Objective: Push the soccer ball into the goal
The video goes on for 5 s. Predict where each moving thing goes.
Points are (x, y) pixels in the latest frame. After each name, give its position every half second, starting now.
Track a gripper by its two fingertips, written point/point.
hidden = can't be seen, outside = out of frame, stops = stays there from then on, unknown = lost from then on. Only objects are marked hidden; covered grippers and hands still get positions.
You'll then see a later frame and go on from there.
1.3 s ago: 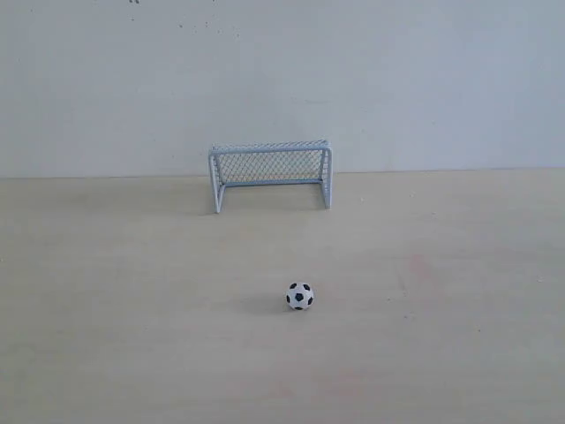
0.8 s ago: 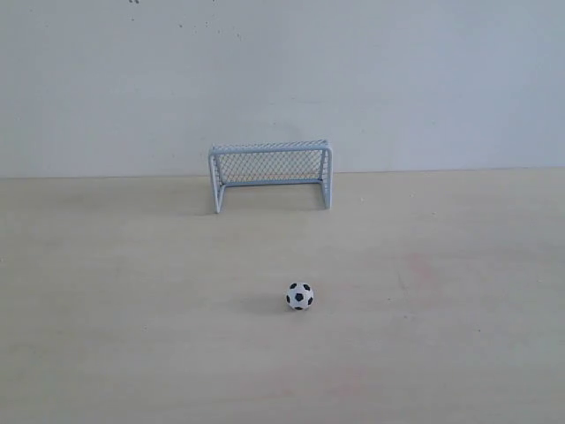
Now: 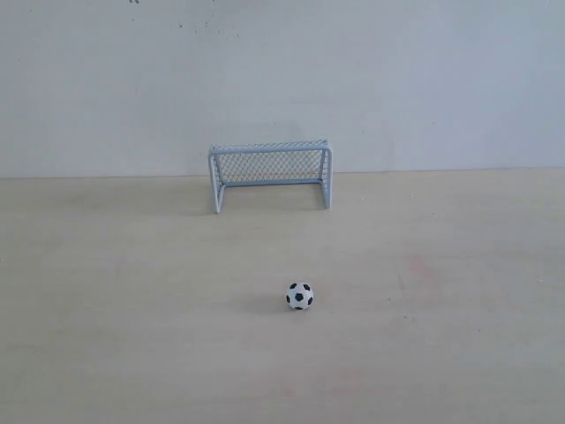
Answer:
small black and white soccer ball: (299, 296) (299, 296) (299, 296) (299, 296) hidden hidden (238, 184) (237, 194) (236, 212) (234, 231) (233, 253)
robot's right gripper: outside outside (412, 287)/(412, 286) (346, 321)/(346, 321) (317, 340)/(317, 340) (308, 333)/(307, 333) (280, 141)/(280, 141) (311, 184)/(311, 184) (325, 246)/(325, 245) stops

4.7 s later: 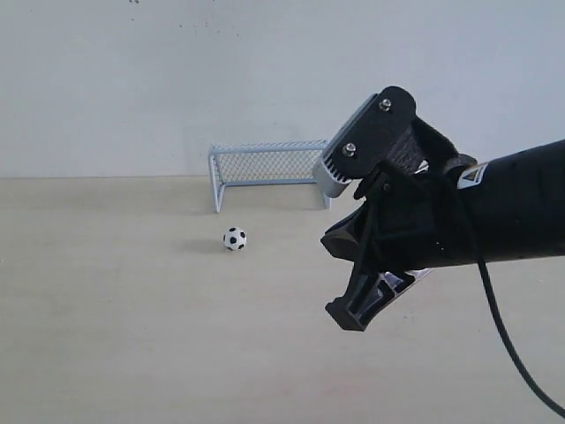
small black and white soccer ball: (234, 238) (232, 263) (217, 302) (179, 360) hidden hidden hidden hidden hidden hidden hidden
robot's right gripper: (327, 244)/(327, 243) (336, 251)/(336, 251) outside outside outside outside outside stops

